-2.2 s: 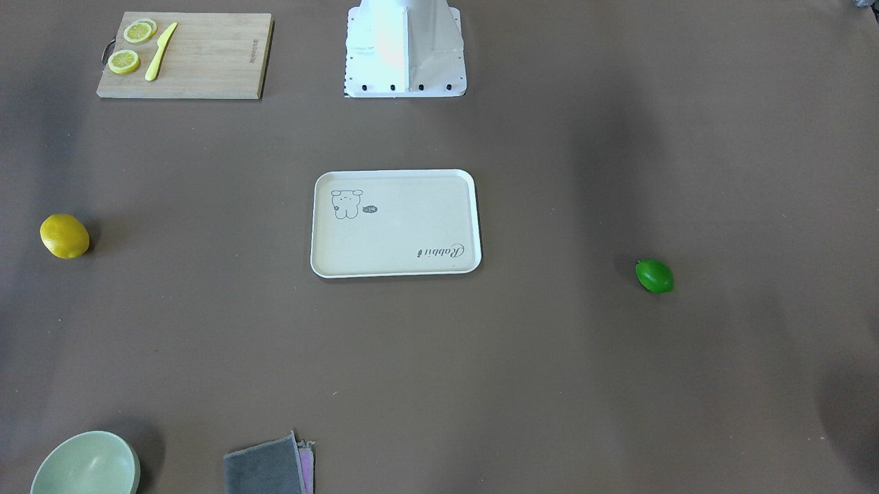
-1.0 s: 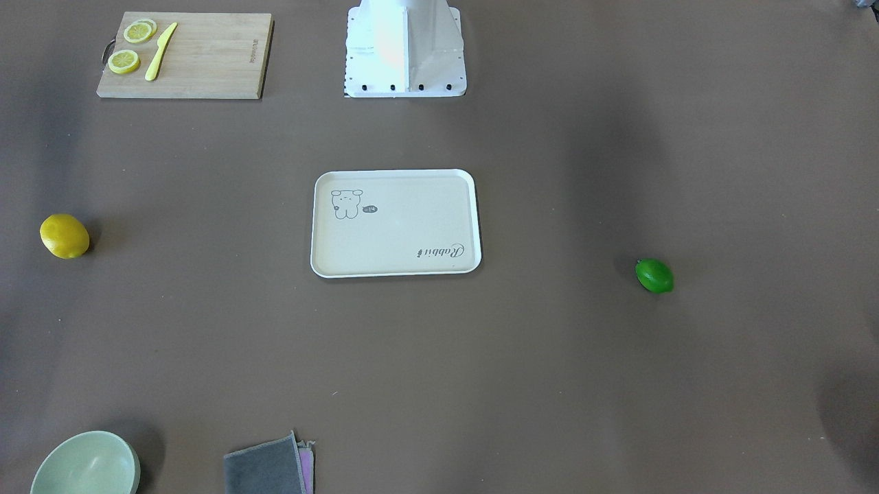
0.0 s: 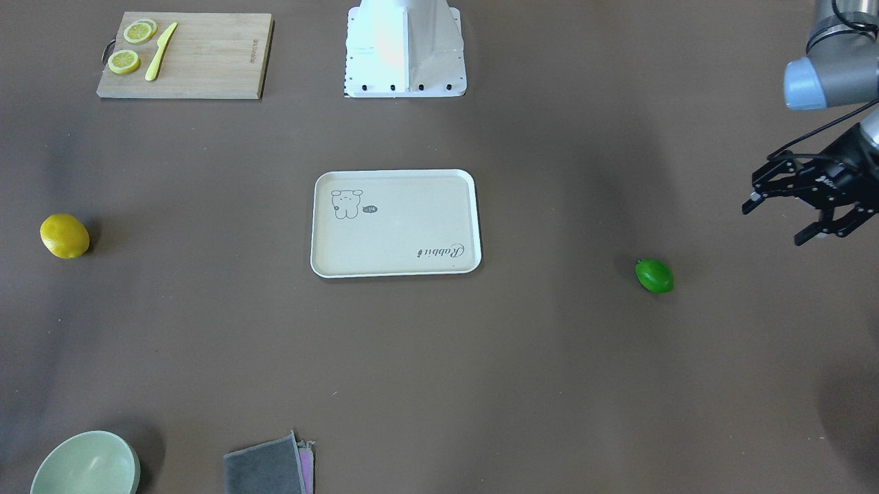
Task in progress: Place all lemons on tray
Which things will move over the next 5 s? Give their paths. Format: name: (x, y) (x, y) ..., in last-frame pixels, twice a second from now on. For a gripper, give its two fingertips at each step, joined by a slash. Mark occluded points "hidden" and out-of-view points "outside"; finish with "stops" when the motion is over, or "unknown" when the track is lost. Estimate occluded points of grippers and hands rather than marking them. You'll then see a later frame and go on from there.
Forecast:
green lime: (655, 276) (655, 276) (655, 276) (650, 275) (644, 273) (630, 270) (550, 252) (470, 235) (455, 232) (459, 235) (462, 237)
robot's left gripper: (795, 241)/(746, 213) (700, 276)/(652, 256) (680, 287)/(634, 270) (676, 287)/(631, 271) (657, 286)/(625, 273) (599, 276)/(567, 264) (497, 251)/(467, 239) (477, 242)/(442, 228) (519, 257)/(475, 239) (681, 275)/(633, 250) (750, 273)/(700, 245)
robot's right gripper: outside outside outside outside outside outside outside outside outside outside (8, 195)/outside

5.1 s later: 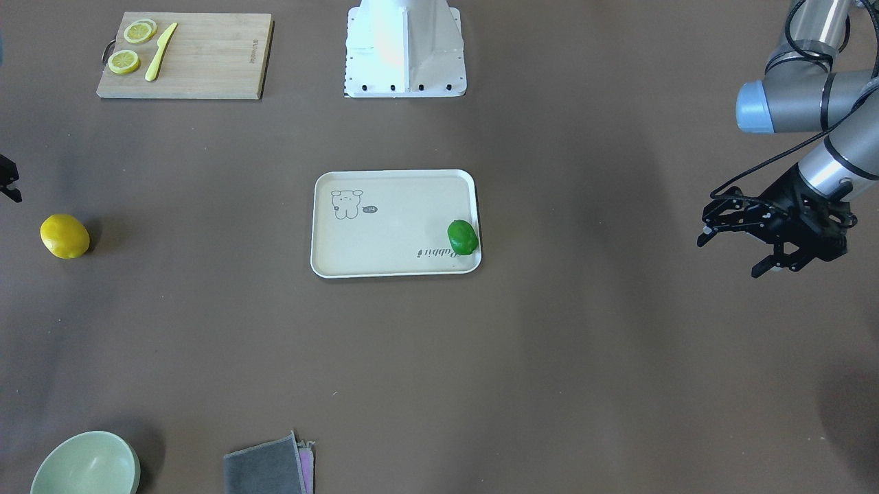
whole yellow lemon: (65, 236) (65, 236) (65, 236) (65, 237) (66, 237) (160, 234) (259, 231) (325, 231) (333, 238) (341, 244) (345, 247)
robot's left gripper: (751, 273)/(701, 244) (752, 272)/(701, 244) (751, 273)/(700, 244) (749, 273)/(699, 244) (749, 272)/(698, 243) (749, 272)/(698, 243) (748, 272)/(698, 243) (748, 271)/(698, 242) (748, 271)/(698, 243) (804, 272)/(749, 244) outside
robot's right gripper: (14, 197)/outside (56, 220)/(1, 245) (76, 226)/(22, 247) (85, 227)/(35, 248) (88, 232)/(50, 248) (149, 243)/(113, 255) (290, 242)/(256, 247) (358, 229)/(322, 229) (363, 230)/(311, 230) (255, 253)/(197, 261) (37, 252)/outside

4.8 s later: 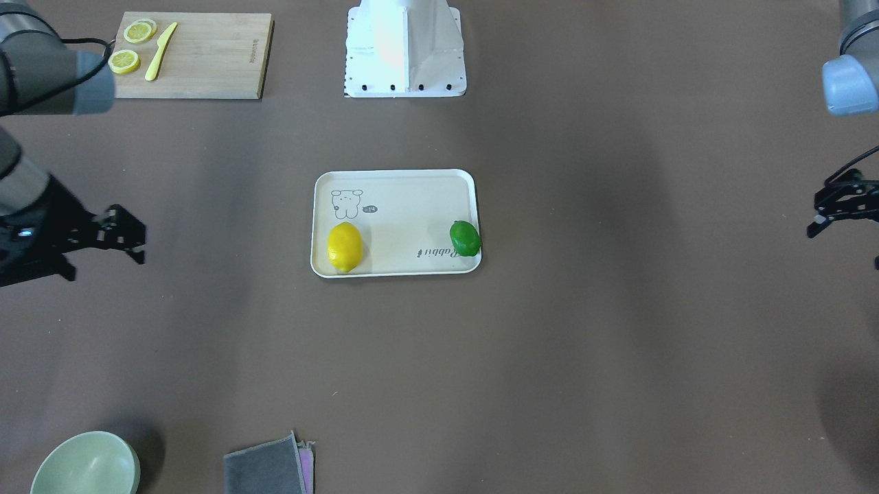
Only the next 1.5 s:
robot's left gripper: (874, 264)/(812, 234) outside outside outside
robot's right gripper: (146, 261)/(83, 276) outside outside outside

